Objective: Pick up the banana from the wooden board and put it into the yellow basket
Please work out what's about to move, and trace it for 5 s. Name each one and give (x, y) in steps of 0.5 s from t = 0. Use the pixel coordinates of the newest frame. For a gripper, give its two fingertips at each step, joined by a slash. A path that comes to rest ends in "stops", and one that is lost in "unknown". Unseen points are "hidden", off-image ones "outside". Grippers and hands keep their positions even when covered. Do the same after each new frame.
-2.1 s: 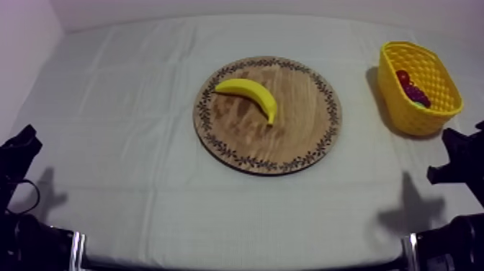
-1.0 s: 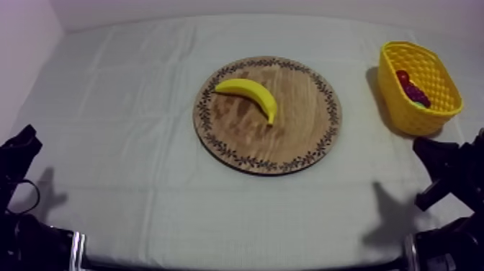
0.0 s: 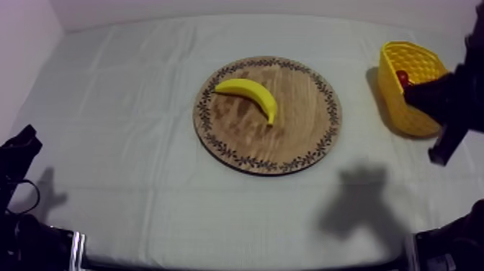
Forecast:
yellow banana: (250, 94) (250, 94) (250, 94) (250, 94) (250, 94) (250, 94) (250, 94) (250, 94) (251, 93) (252, 78) (265, 27)
robot's right gripper: (408, 91)/(408, 90) (373, 47)/(373, 47) (304, 46)/(304, 46) (255, 47)/(257, 45) (244, 60)/(267, 28) (246, 77)/(273, 39) (241, 98)/(265, 63) (238, 100)/(260, 67) (244, 96)/(253, 83) (243, 77)/(252, 64) (259, 24)/(271, 12)

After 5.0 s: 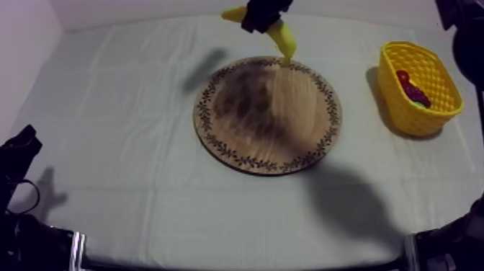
yellow banana: (265, 27) (328, 11) (405, 11) (440, 24) (429, 51) (417, 73) (408, 80) hidden hidden hidden hidden
robot's right gripper: (259, 24)/(271, 12) (318, 4)/outside (399, 1)/outside (438, 18)/(451, 16) (421, 51)/(435, 48) (406, 68)/(431, 63) (412, 58)/(447, 53) (442, 42)/(460, 41) (444, 81)/(446, 80) (432, 132)/(432, 132) (429, 139)/(429, 139)

